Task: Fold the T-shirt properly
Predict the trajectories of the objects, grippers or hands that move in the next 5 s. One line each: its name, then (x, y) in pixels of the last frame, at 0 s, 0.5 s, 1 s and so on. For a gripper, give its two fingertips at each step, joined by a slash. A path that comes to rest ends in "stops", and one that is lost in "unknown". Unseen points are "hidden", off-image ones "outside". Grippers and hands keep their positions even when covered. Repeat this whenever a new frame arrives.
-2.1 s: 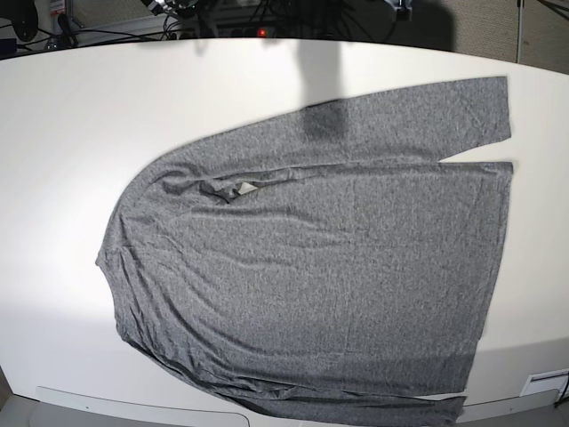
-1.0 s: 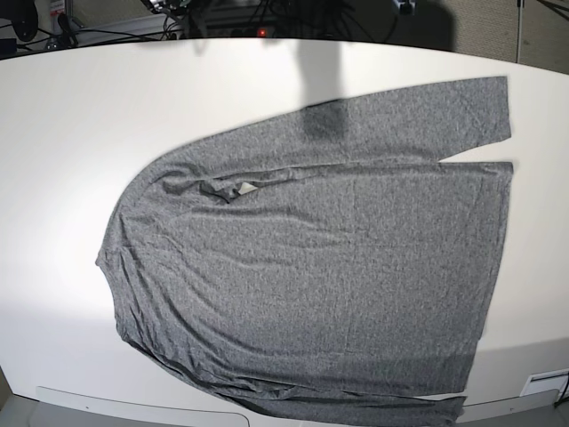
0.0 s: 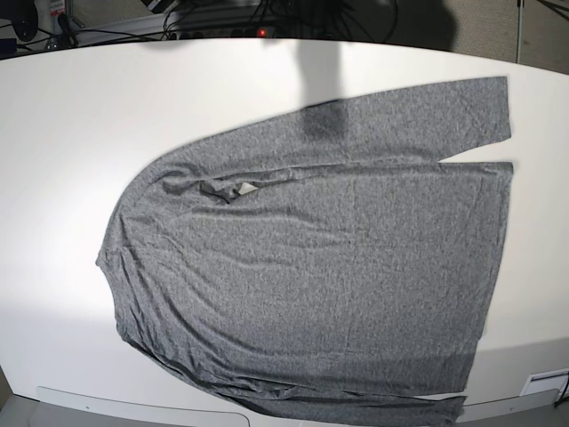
robot's left gripper: outside (474, 23)/(462, 14) (477, 85)/(464, 62) (493, 101)/(480, 79) (463, 103)/(453, 81) (457, 89)/(457, 88) (457, 87)/(456, 86) (457, 87)/(457, 86) (457, 87)/(457, 86) (457, 87)/(456, 86) (457, 102)/(456, 101)
robot's right gripper: outside outside (139, 19)/(128, 36) (133, 45)/(120, 61) (126, 48)/(113, 64) (120, 55)/(107, 71) (171, 97)/(147, 131) (194, 113)/(180, 147) (186, 136)/(177, 163) (184, 142)/(184, 142) (169, 184)/(169, 185)

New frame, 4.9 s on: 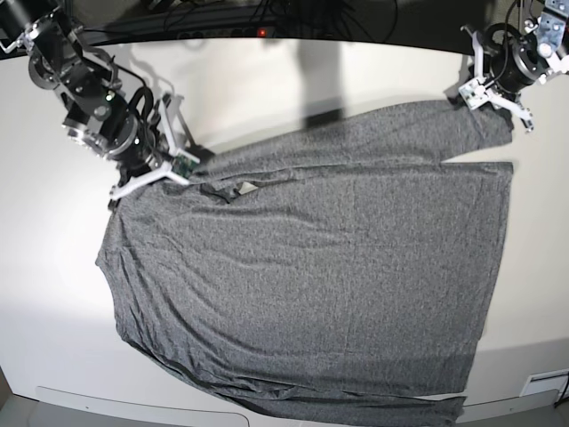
grey long-sleeved T-shirt: (321, 262) (314, 278) (314, 285) stops
robot's left gripper: (457, 93)/(457, 92) (478, 181)/(478, 180) (470, 209)/(470, 209) (473, 232)/(473, 231) (505, 250)/(491, 236) (501, 226)/(490, 209) (488, 173)/(480, 154) (483, 171)/(475, 155) (477, 159)/(477, 158) stops
robot's right gripper: (175, 170)/(175, 170) (173, 205)/(172, 205) (167, 233)/(167, 234) (176, 246)/(175, 246) (186, 265)/(170, 277) (155, 262)/(140, 275) (143, 253)/(128, 265) (139, 250)/(125, 262) (136, 230)/(123, 245) (168, 195)/(152, 219) (176, 185)/(168, 212)

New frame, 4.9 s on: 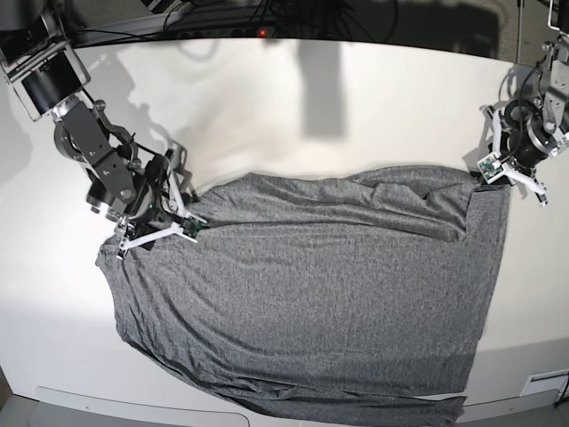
grey long-sleeved T-shirt: (313, 289) (313, 289) (312, 284) (312, 294) (313, 305) (313, 308) (313, 311) (313, 312) (313, 313) (313, 304) (311, 261)
robot's left gripper: (478, 160)/(477, 158) (478, 160)/(477, 158) (494, 171)/(493, 170) (506, 219)/(506, 218) (492, 249)/(491, 249) (483, 267)/(483, 267) (490, 279)/(478, 271) (481, 272)/(480, 272) (452, 258)/(452, 258) (443, 229)/(443, 229) (447, 174)/(447, 174)
robot's right gripper: (177, 181)/(169, 209) (171, 204)/(170, 206) (156, 199)/(156, 200) (138, 208)/(137, 209) (142, 246)/(141, 247) (151, 271)/(150, 271) (161, 289)/(145, 301) (155, 289)/(155, 289) (150, 265)/(150, 265) (147, 243)/(147, 244) (132, 186)/(131, 187)

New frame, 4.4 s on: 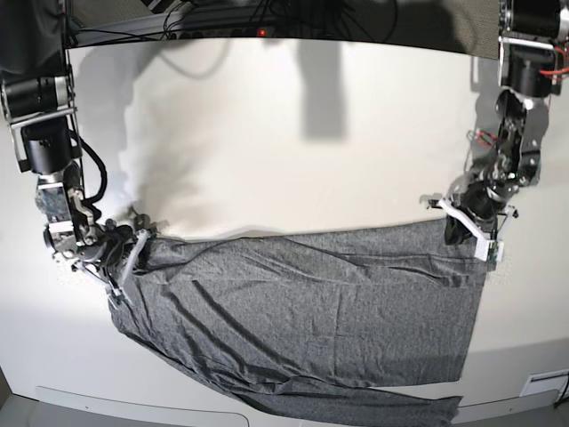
grey long-sleeved T-shirt: (313, 313) (312, 270) (310, 227) (308, 187) (306, 175) stops
robot's left gripper: (443, 238)/(443, 238) (445, 185)/(445, 185) (479, 130)/(479, 130) (483, 79)/(483, 79) (511, 109)/(511, 109) (540, 170)/(527, 166) (534, 237)/(523, 236) (506, 253)/(495, 253) (484, 253)/(472, 252) (480, 247)/(471, 246) (487, 247)/(474, 247)
robot's right gripper: (149, 249)/(149, 249) (132, 203)/(132, 203) (131, 131)/(131, 131) (130, 82)/(130, 82) (121, 83)/(121, 84) (122, 112)/(112, 119) (123, 176)/(97, 192) (125, 191)/(98, 207) (124, 194)/(97, 210) (122, 204)/(95, 220) (122, 204)/(95, 220)

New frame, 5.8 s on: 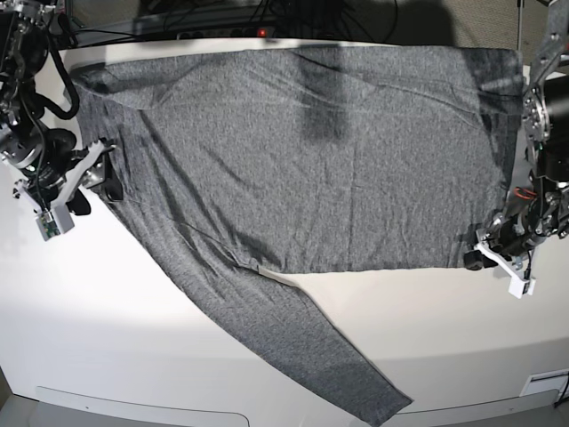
grey long-sleeved T-shirt: (305, 174) (305, 174) (305, 174) (305, 174) (305, 174) (306, 174) (305, 174) (304, 174) (301, 167) (294, 150) (287, 138)
robot's left gripper: (470, 249)/(457, 249) (465, 249)/(464, 249) (456, 253)/(455, 253) (455, 253)/(454, 253) (455, 253)/(454, 253) (455, 253)/(454, 253) (464, 253)/(463, 253) (472, 253)/(471, 253) (482, 255)/(481, 255) (492, 208)/(491, 208) (509, 160)/(507, 160)
robot's right gripper: (122, 204)/(95, 220) (122, 212)/(96, 226) (177, 266)/(155, 277) (205, 300)/(183, 311) (198, 281)/(176, 292) (191, 278)/(190, 279) (173, 284)/(172, 285) (193, 306)/(192, 307) (159, 300)/(158, 300) (125, 241)/(124, 241) (106, 175)/(105, 175)

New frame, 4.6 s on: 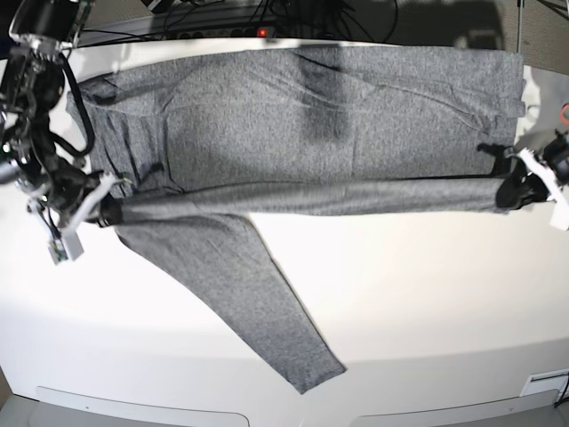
grey long-sleeved T-shirt: (293, 148) (285, 136) (282, 131) (282, 131) (282, 131) (282, 131) (283, 131) (283, 131) (282, 128) (284, 121) (285, 115)
robot's left gripper: (500, 203)/(499, 202) (507, 156)/(506, 156) (507, 142)/(498, 139) (517, 162)/(496, 155) stops
robot's right gripper: (118, 232)/(117, 232) (107, 169)/(106, 169) (125, 153)/(106, 161) (136, 217)/(110, 225) (188, 293)/(165, 298) (212, 287)/(189, 291) (209, 275)/(198, 278) (205, 274)/(204, 275) (227, 275)/(226, 276) (276, 188)/(275, 189) (309, 122)/(309, 123)

